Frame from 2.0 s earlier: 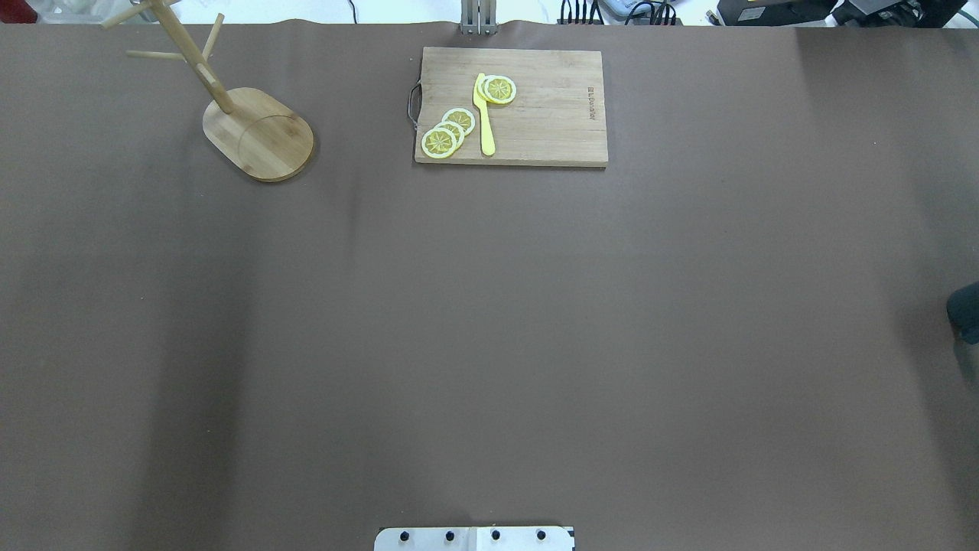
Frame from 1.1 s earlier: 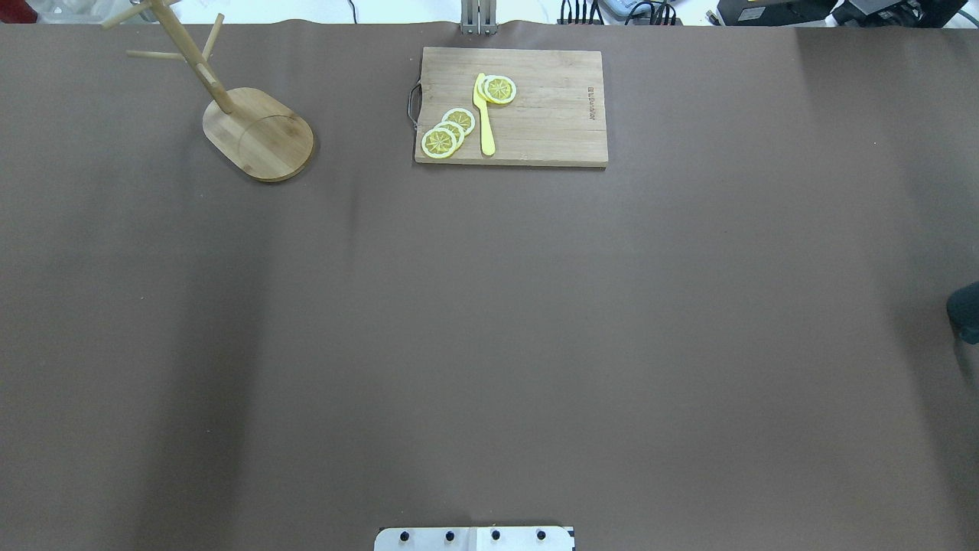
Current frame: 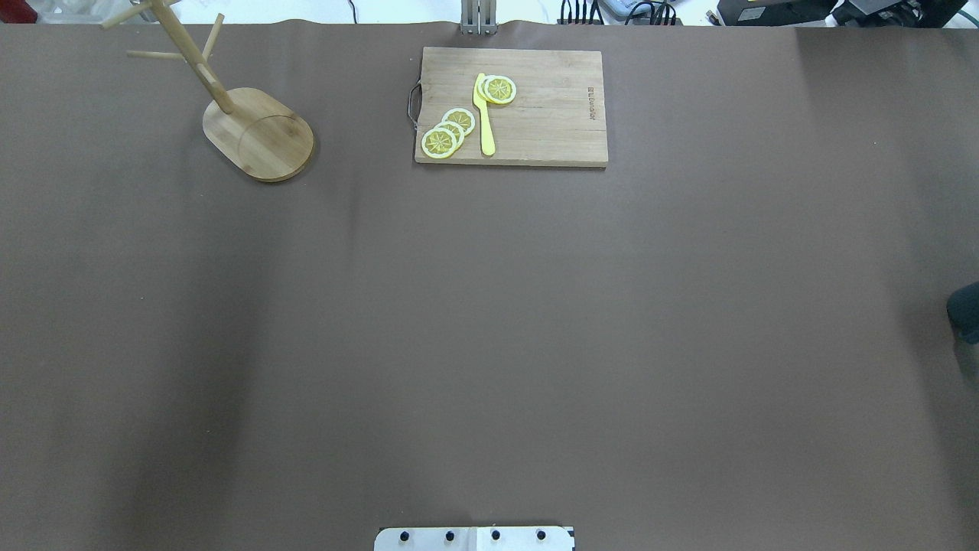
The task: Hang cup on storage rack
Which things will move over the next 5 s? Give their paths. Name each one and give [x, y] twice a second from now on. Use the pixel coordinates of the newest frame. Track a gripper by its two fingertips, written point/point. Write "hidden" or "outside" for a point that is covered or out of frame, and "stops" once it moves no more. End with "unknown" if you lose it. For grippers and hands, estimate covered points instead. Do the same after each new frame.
blue mug: [970, 309] [970, 309] [970, 309] [970, 309] [969, 308] [968, 305] [961, 274] [935, 213] [825, 177] [716, 184] [629, 210]
robot's right gripper: outside outside outside outside outside outside outside [957, 192]/[959, 193] [864, 176]/[865, 177] [758, 190]/[760, 192] [663, 222]/[664, 224]

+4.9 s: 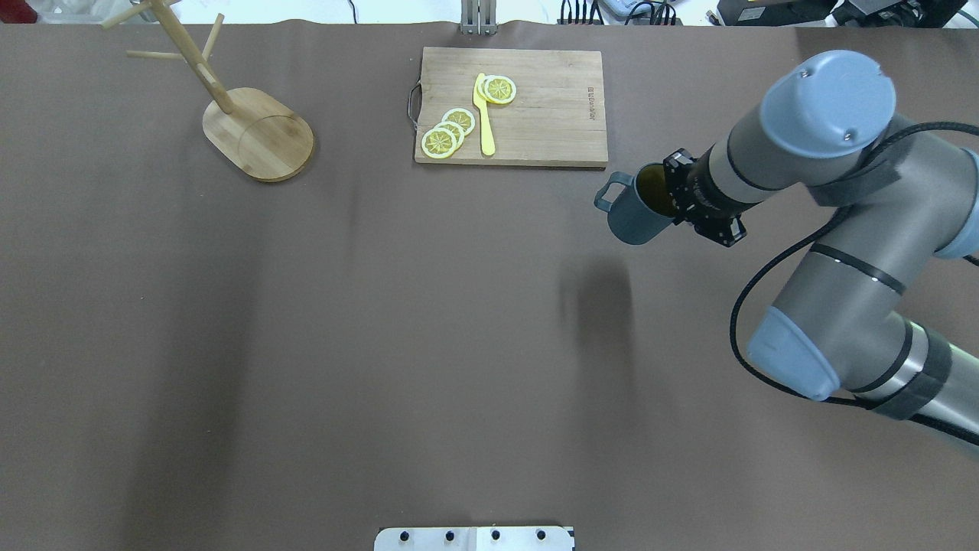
blue mug: [641, 205] [575, 228] [512, 233] hidden hidden hidden hidden hidden [468, 260] stops
robot's left gripper: outside outside outside outside outside outside outside outside outside outside [41, 157]/[70, 189]
robot's right gripper: [676, 215]/[678, 217] [604, 243]/[605, 246] [527, 241]/[528, 243] [493, 246]/[494, 248] [482, 260]/[483, 262] [477, 266]/[478, 268] [473, 264]/[479, 276] [483, 206]/[513, 251] [578, 175]/[629, 218] [683, 156]/[744, 185] [821, 159]/[891, 168]

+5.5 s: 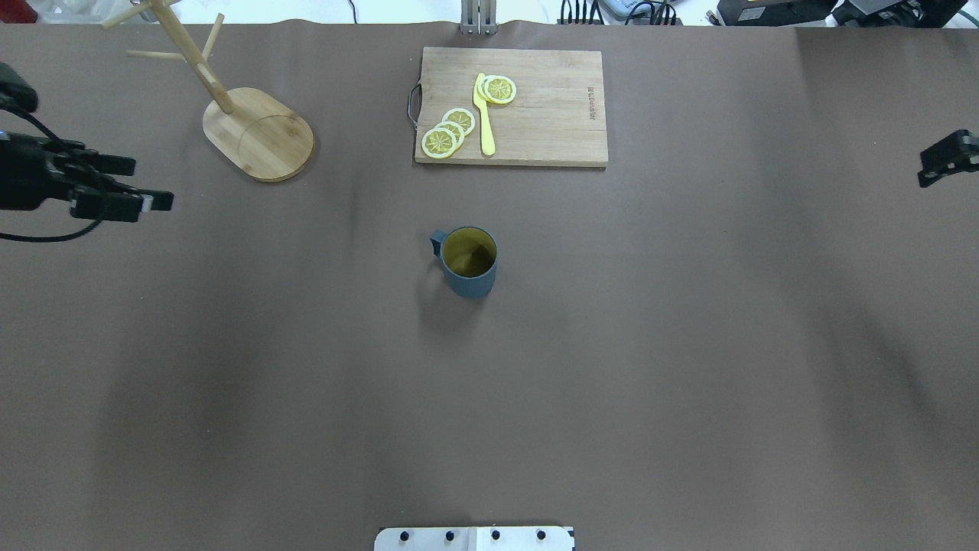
robot's left gripper: [149, 171]/[183, 204] [255, 206]/[292, 238] [334, 221]/[372, 253] [365, 219]/[401, 248] [383, 220]/[417, 253] [387, 228]/[423, 261] [396, 228]/[431, 261] [407, 229]/[436, 258] [413, 230]/[440, 256] [418, 230]/[443, 254] [423, 233]/[441, 251]
robot's right gripper: [940, 184]/outside outside outside stops

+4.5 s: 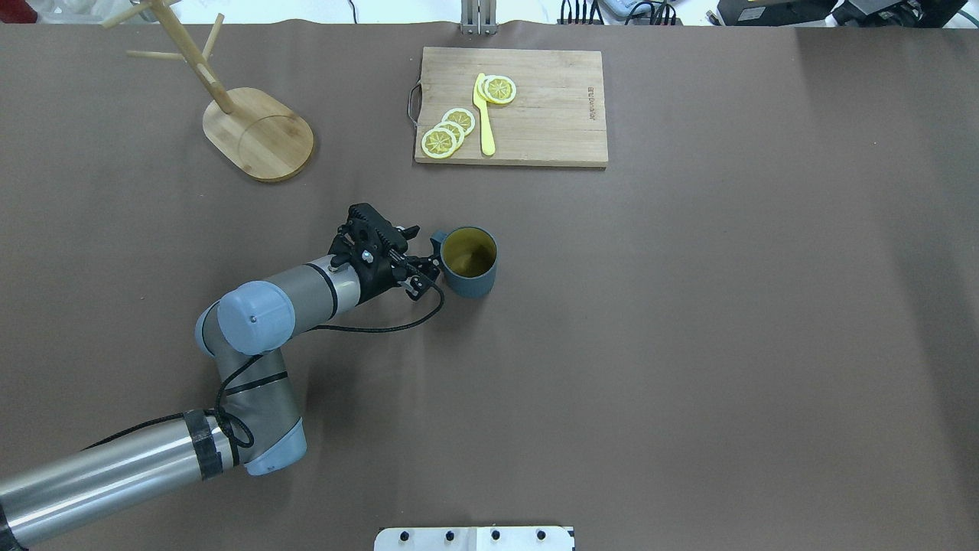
blue mug: [468, 260] [469, 260] [470, 259] [475, 252] [479, 244] [485, 235] [492, 198] [473, 143] [424, 70] [354, 15] hidden
robot's left gripper: [418, 230]/[443, 254] [423, 233]/[441, 251] [430, 231]/[447, 249] [435, 234]/[446, 245] [442, 237]/[445, 239] [458, 224]/[460, 226] [477, 217]/[479, 217] [482, 194]/[484, 192] [445, 116]/[445, 113] [387, 53]/[386, 50] [337, 10]/[335, 7]

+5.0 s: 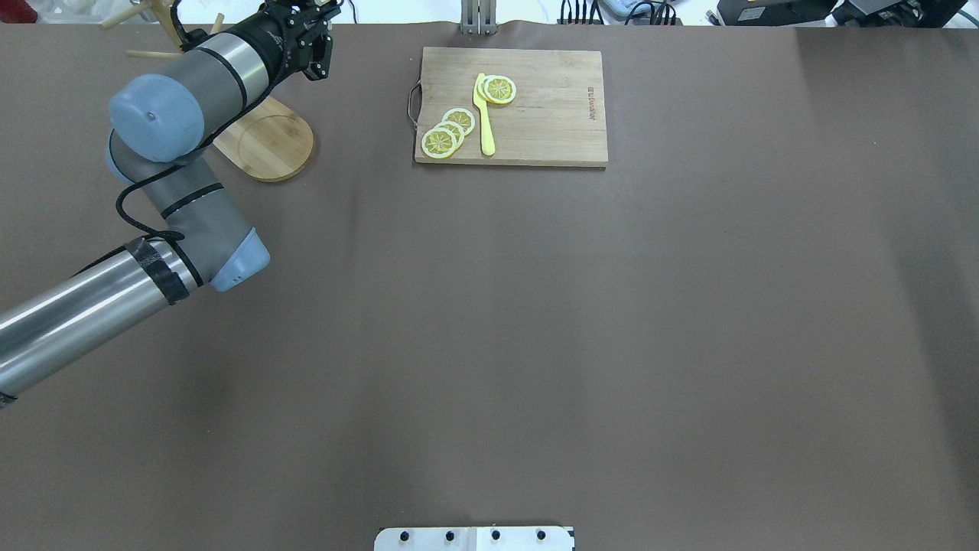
blue mug: hidden hidden [222, 0] [217, 0] [210, 4] [210, 7] [210, 11] stops
robot's left gripper: [334, 9]/[333, 5] [309, 13]/[308, 9] [285, 21]/[283, 18] [257, 24]/[255, 21] [249, 36]/[247, 33] [250, 41]/[248, 38] [262, 57]/[253, 41] [267, 81]/[238, 24] [265, 86]/[236, 28] [270, 90]/[240, 30] [265, 96]/[238, 37]

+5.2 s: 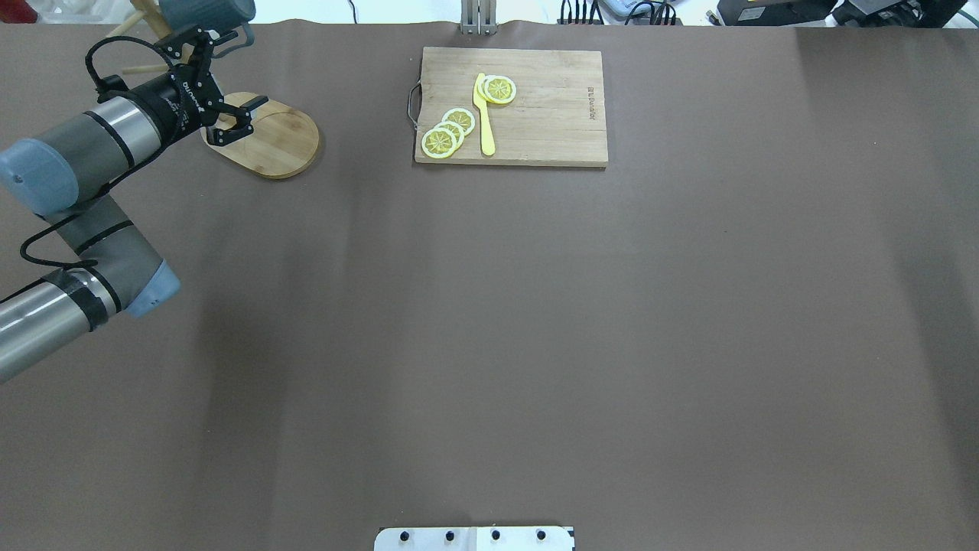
robot's left gripper: [263, 94]/[235, 35] [259, 88]/[228, 29] [253, 87]/[219, 26] [235, 108]/[202, 44] [195, 184]/[181, 133] [144, 229]/[151, 213] [90, 226]/[122, 235] [10, 208]/[58, 236] outside outside outside

